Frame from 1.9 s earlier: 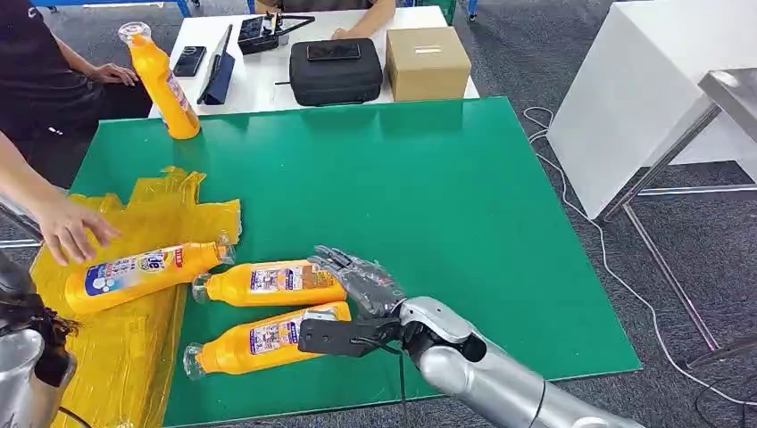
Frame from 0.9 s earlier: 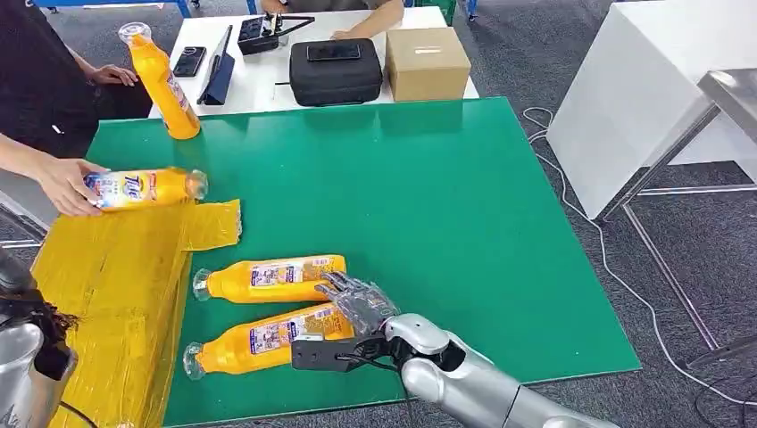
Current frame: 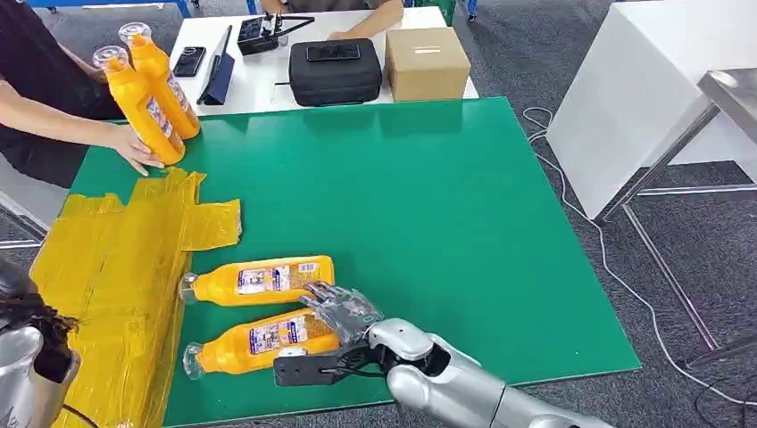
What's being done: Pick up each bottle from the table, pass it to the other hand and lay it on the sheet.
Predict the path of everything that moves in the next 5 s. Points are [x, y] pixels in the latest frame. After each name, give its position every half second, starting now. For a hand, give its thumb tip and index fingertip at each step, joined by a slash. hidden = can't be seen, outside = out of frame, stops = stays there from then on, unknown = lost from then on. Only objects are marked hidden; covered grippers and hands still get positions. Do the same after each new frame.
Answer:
orange detergent bottle: [272, 339] [272, 339] [269, 337] [275, 333] [282, 328] [345, 194] [378, 121] [363, 120] [323, 126] [289, 135] [287, 140]
left robot hand: outside outside outside outside outside [36, 202]/[65, 182] [64, 216]/[83, 168] [133, 201]/[127, 144] [203, 149]/[175, 110] [238, 107]/[204, 85] [244, 104]/[211, 91]
right robot hand: [304, 344]/[300, 298] [303, 364]/[284, 320] [303, 361]/[283, 311] [314, 358]/[298, 308] [324, 356]/[313, 304] [381, 251]/[384, 189] [408, 190]/[418, 125] [392, 181]/[402, 121] [353, 181]/[362, 123] [318, 188]/[326, 127] [314, 193]/[322, 131]
human hand on the left: [144, 141]/[161, 162] [86, 129]/[88, 137] [90, 148]/[85, 167] [91, 150]/[84, 170] [92, 152]/[83, 174] [91, 153]/[83, 174] [90, 151]/[83, 172] stops

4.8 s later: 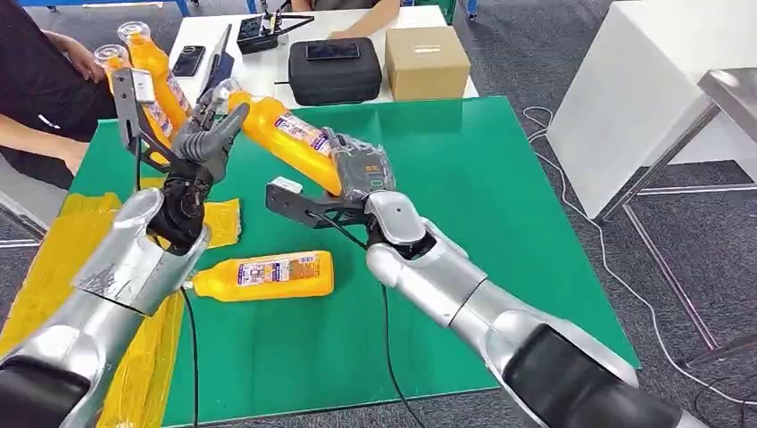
orange detergent bottle: [291, 140] [282, 141] [285, 137] [272, 126] [258, 120] [257, 114] [247, 111] [234, 111] [234, 112] [176, 111] [118, 110]
left robot hand: [246, 106]/[213, 91] [240, 100]/[207, 90] [248, 91]/[214, 82] [277, 105]/[243, 92] [300, 126]/[266, 112] [298, 119]/[263, 108] [278, 101]/[239, 96] [261, 92]/[222, 90] [261, 91]/[222, 90] [193, 87]/[150, 87] [124, 83]/[77, 84]
right robot hand: [317, 192]/[324, 130] [310, 194]/[318, 133] [313, 193]/[323, 133] [308, 185]/[317, 124] [302, 179]/[304, 115] [299, 177]/[302, 111] [286, 179]/[295, 114] [278, 180]/[285, 115] [278, 180]/[285, 115] [325, 199]/[332, 144] [373, 219]/[378, 173]

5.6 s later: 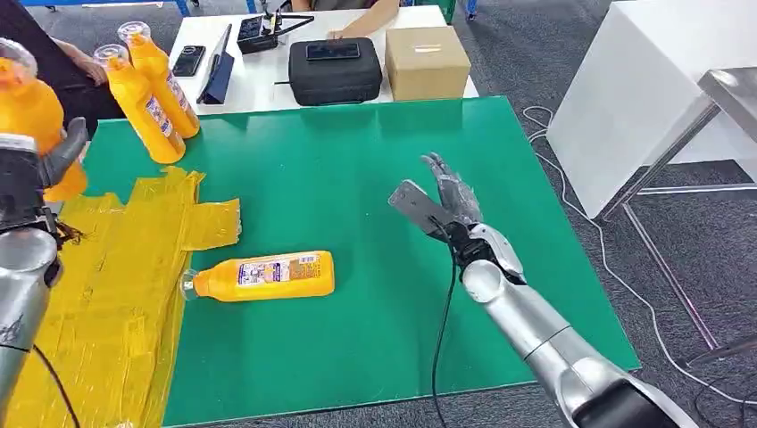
orange detergent bottle: [33, 124] [73, 190] [92, 227] [106, 242] [173, 222] [189, 195] [176, 215] [135, 195] [106, 177] [92, 124] [94, 90]
left robot hand: [80, 122]/[24, 109] [91, 209]/[102, 135] [118, 251]/[128, 176] [132, 262]/[140, 195] [175, 259]/[148, 197] [170, 251]/[142, 195] [36, 186]/[30, 149] [22, 162]/[12, 114] [35, 153]/[22, 100] [40, 154]/[29, 98] [37, 165]/[31, 107]
right robot hand: [420, 205]/[422, 157] [410, 209]/[396, 154] [400, 213]/[381, 157] [393, 221]/[374, 166] [393, 225]/[373, 171] [390, 228]/[371, 174] [339, 243]/[322, 183] [315, 271]/[301, 202] [303, 294]/[291, 222] [301, 309]/[290, 240] [307, 317]/[299, 251]
human hand on the left: outside outside [90, 144]/[82, 166] [90, 144]/[82, 166] [91, 144]/[83, 166] [95, 138]/[86, 160] [144, 168]/[124, 186] [103, 166]/[89, 187] [88, 156]/[69, 177] [96, 130]/[93, 149] [91, 107]/[90, 127]

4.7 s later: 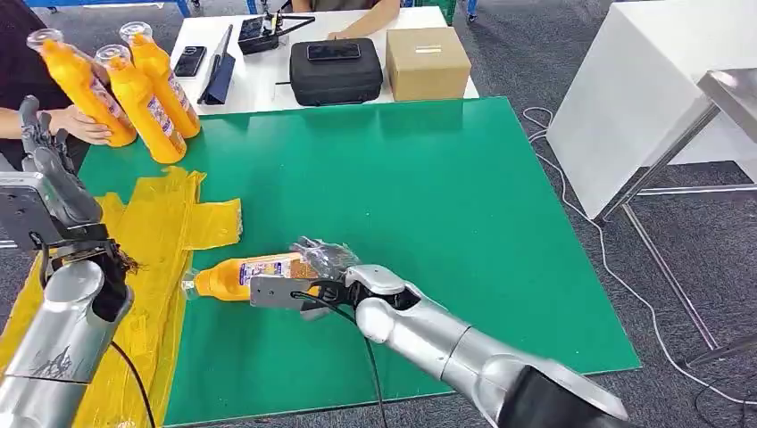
orange detergent bottle: [86, 91] [99, 90] stops
orange detergent bottle: [263, 277] [263, 277] [259, 277] [269, 275] [280, 273] [290, 271] [288, 275] [283, 292] [286, 285] stops
left robot hand: [40, 156]/[30, 98] [36, 171]/[32, 114] [37, 177]/[37, 114] [37, 176]/[38, 113] [37, 175]/[40, 113] [38, 174]/[41, 112] [38, 173]/[43, 112] [39, 169]/[47, 109] [38, 168]/[45, 108] [39, 165]/[47, 102] [40, 161]/[49, 97]
right robot hand: [303, 314]/[291, 247] [310, 319]/[305, 253] [306, 311]/[302, 252] [316, 308]/[313, 251] [326, 305]/[324, 250] [336, 301]/[336, 249] [334, 302]/[333, 248] [322, 301]/[320, 240] [311, 297]/[310, 230] [306, 305]/[305, 242] [301, 314]/[300, 253]
human hand on the left: [97, 116]/[110, 134] [88, 100]/[77, 123] [92, 141]/[85, 157] [93, 140]/[86, 157] [95, 140]/[87, 157] [96, 140]/[88, 157] [96, 139]/[88, 157] [96, 138]/[88, 156] [96, 138]/[88, 156] outside outside

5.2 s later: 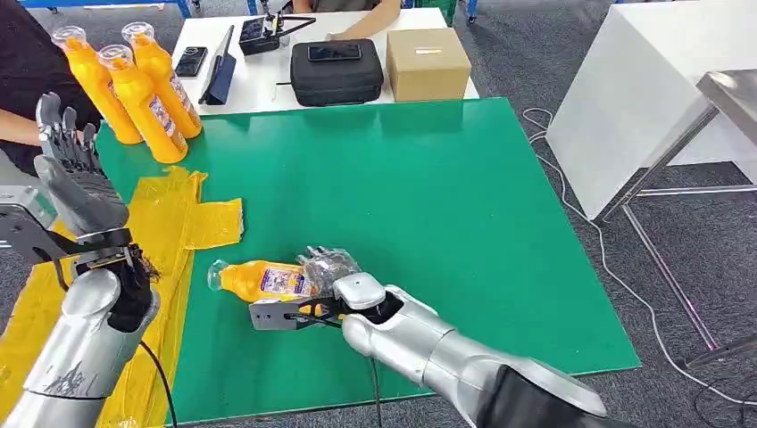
orange detergent bottle: [283, 285] [282, 287] [285, 289] [303, 278] [342, 163] [348, 144] [317, 127] [303, 123] [301, 130] [292, 135] [257, 132]
left robot hand: [40, 160]/[50, 95] [40, 167]/[52, 104] [35, 168]/[50, 108] [20, 176]/[37, 119] [58, 179]/[84, 147] [147, 181]/[131, 151] [197, 180]/[163, 142] [218, 181]/[187, 133] [220, 182]/[206, 125] [229, 169]/[218, 117] [250, 129]/[208, 110]
right robot hand: [299, 317]/[298, 258] [310, 319]/[313, 265] [315, 318]/[320, 267] [332, 306]/[338, 258] [371, 234]/[386, 167] [375, 222]/[390, 150] [345, 214]/[364, 138] [333, 207]/[354, 132] [335, 202]/[354, 129] [330, 198]/[347, 126] [304, 197]/[319, 123]

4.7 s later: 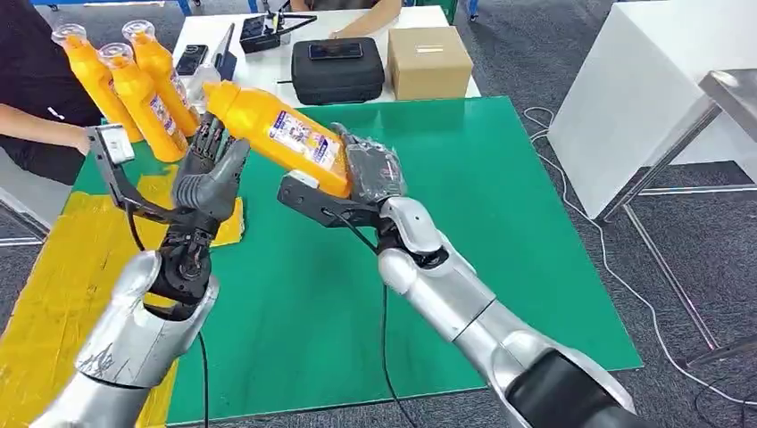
orange detergent bottle: [277, 135] [244, 130] [231, 132] [229, 134] [229, 136] [218, 138] [179, 123] [109, 111] [154, 163] [155, 193] [151, 220]
left robot hand: [245, 142]/[212, 115] [253, 121]/[206, 106] [257, 123]/[214, 111] [260, 125]/[219, 114] [261, 126]/[220, 115] [249, 126]/[208, 116] [200, 109]/[160, 104] [159, 111]/[101, 99] [160, 189]/[140, 136] [166, 212]/[149, 163] [166, 236]/[156, 189]
right robot hand: [319, 199]/[334, 124] [295, 195]/[309, 123] [279, 199]/[292, 125] [278, 200]/[291, 126] [278, 202]/[290, 128] [286, 210]/[298, 139] [338, 234]/[347, 175] [422, 222]/[428, 164] [466, 184]/[461, 128] [466, 180]/[459, 121] [464, 169]/[453, 115]
human hand on the left: [95, 134]/[89, 154] [96, 134]/[89, 154] [96, 134]/[89, 154] [96, 134]/[89, 154] [96, 134]/[89, 154] [96, 134]/[89, 154] [96, 134]/[89, 154] outside [96, 135]/[88, 155] [92, 139]/[86, 158] [76, 157]/[78, 170]

